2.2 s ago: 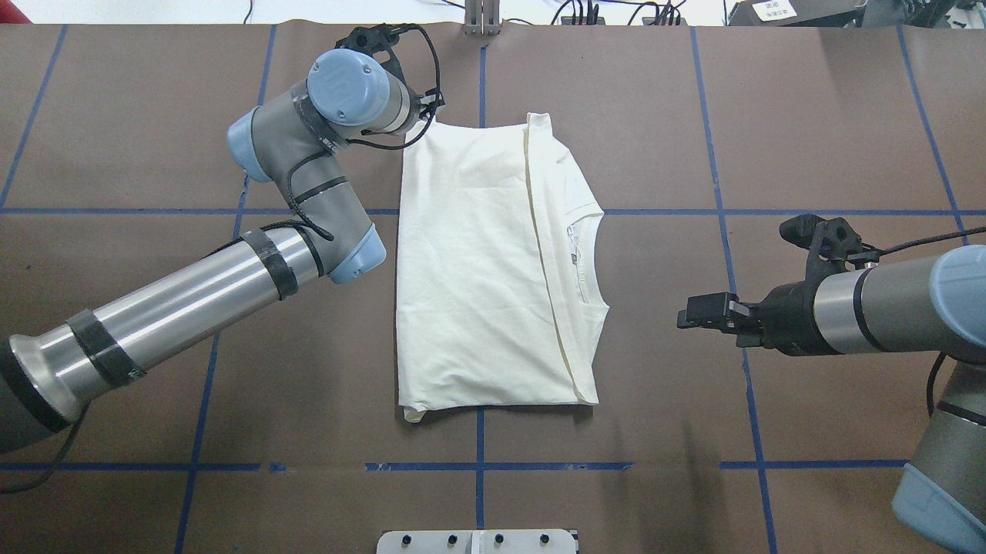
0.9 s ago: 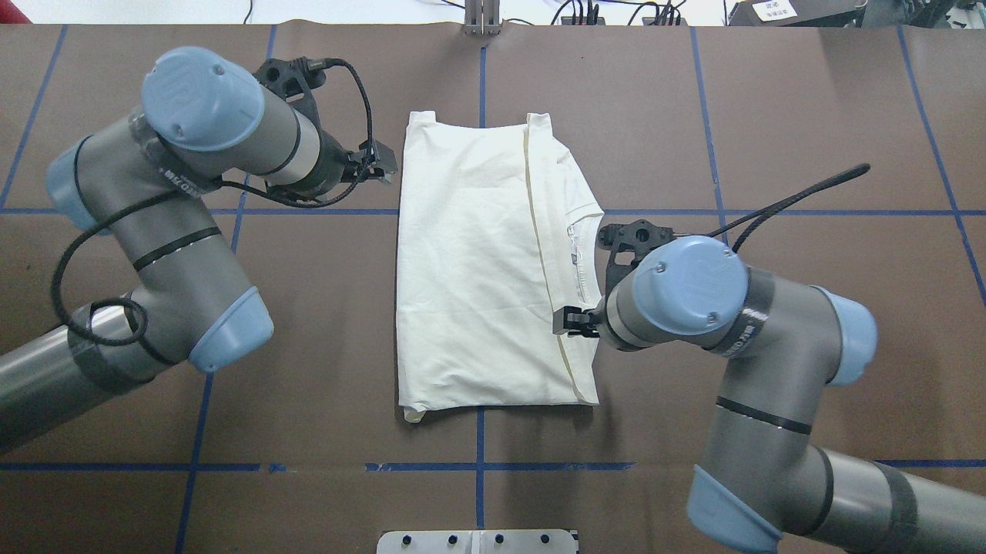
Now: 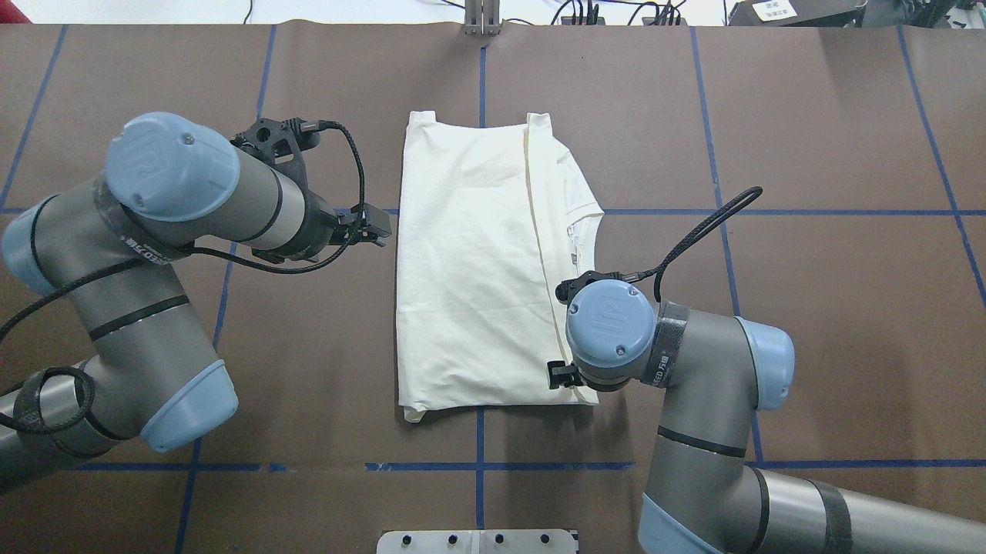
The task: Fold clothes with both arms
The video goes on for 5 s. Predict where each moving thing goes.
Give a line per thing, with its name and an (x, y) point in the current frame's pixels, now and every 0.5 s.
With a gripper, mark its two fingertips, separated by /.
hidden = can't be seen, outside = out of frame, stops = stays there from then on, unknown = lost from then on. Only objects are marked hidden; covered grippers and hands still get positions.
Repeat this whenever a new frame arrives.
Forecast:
robot's left gripper: (319, 253)/(381, 239) (320, 254)/(381, 240) (322, 254)/(383, 240) (327, 253)/(388, 239) (332, 262)/(393, 248) (333, 263)/(394, 250) (334, 264)/(395, 251) (359, 311)/(417, 288) (376, 383)/(431, 354) (380, 408)/(428, 380) (394, 405)/(436, 381)
robot's right gripper: (573, 382)/(632, 373) (575, 386)/(633, 375) (574, 387)/(632, 375) (585, 383)/(642, 371) (616, 361)/(674, 351) (616, 329)/(675, 320) (586, 290)/(646, 282) (565, 288)/(628, 281) stops

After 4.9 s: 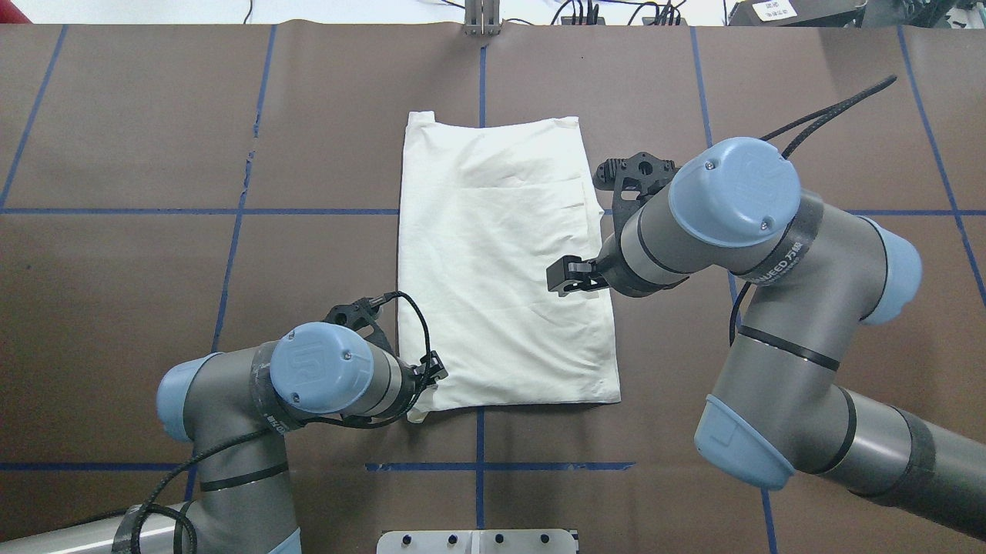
robot's left gripper: (390, 406)/(434, 381) (407, 399)/(430, 386) (422, 394)/(426, 391) stops
robot's right gripper: (563, 290)/(627, 288) (563, 290)/(627, 288) (563, 290)/(627, 290) (551, 320)/(611, 342) (548, 367)/(598, 400) (550, 365)/(598, 398) (554, 363)/(601, 396) (556, 365)/(604, 399) (561, 370)/(595, 394) (563, 371)/(589, 389) (570, 376)/(574, 379)

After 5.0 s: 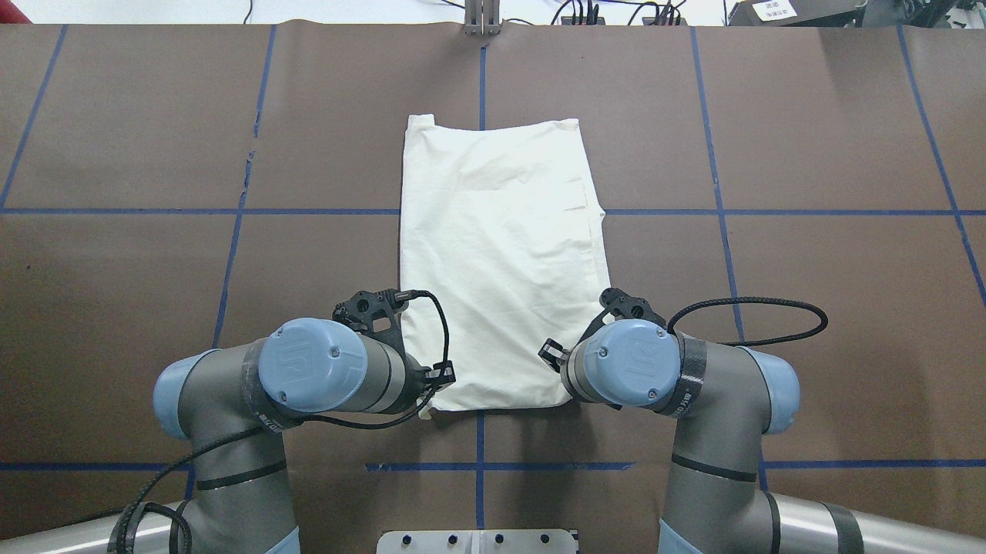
cream t-shirt: (502, 272) (501, 274) (503, 305) (504, 316) (505, 289) (510, 255) (512, 233) (512, 218) stops
robot's left gripper: (427, 389)/(431, 388) (429, 389)/(433, 388) (420, 408)/(424, 407) (421, 437)/(426, 436) (432, 362)/(436, 361) (449, 237)/(453, 234) (437, 163)/(440, 161) (410, 159)/(436, 145) (390, 172)/(436, 148) (414, 225)/(459, 203) (432, 258)/(477, 238)
robot's right gripper: (570, 376)/(574, 379) (567, 376)/(571, 379) (553, 418)/(558, 421) (549, 428)/(554, 431) (560, 355)/(565, 358) (571, 245)/(575, 249) (568, 178)/(573, 181) (566, 149)/(588, 164) (575, 99)/(621, 132) (595, 91)/(643, 122) (605, 90)/(653, 122)

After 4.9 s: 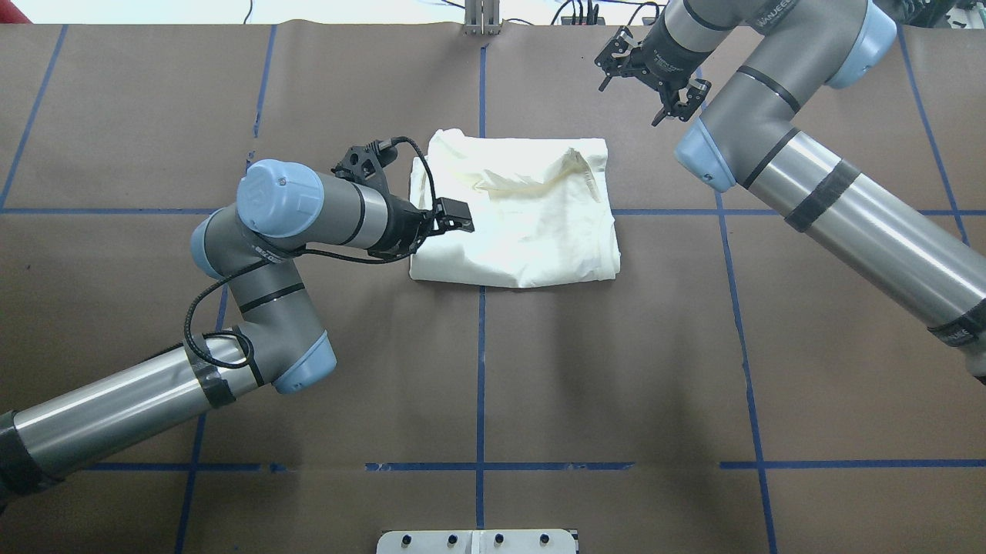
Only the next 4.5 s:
robot's left gripper: (427, 248)/(472, 227) (450, 295)/(496, 278) (403, 317)/(448, 304) (246, 214)/(292, 214) (1, 134)/(59, 160) outside outside outside outside outside
robot's right gripper: (604, 90)/(652, 121) (608, 91)/(656, 122) (640, 105)/(691, 132) (759, 141)/(814, 151) (918, 182)/(975, 172) outside outside outside outside outside

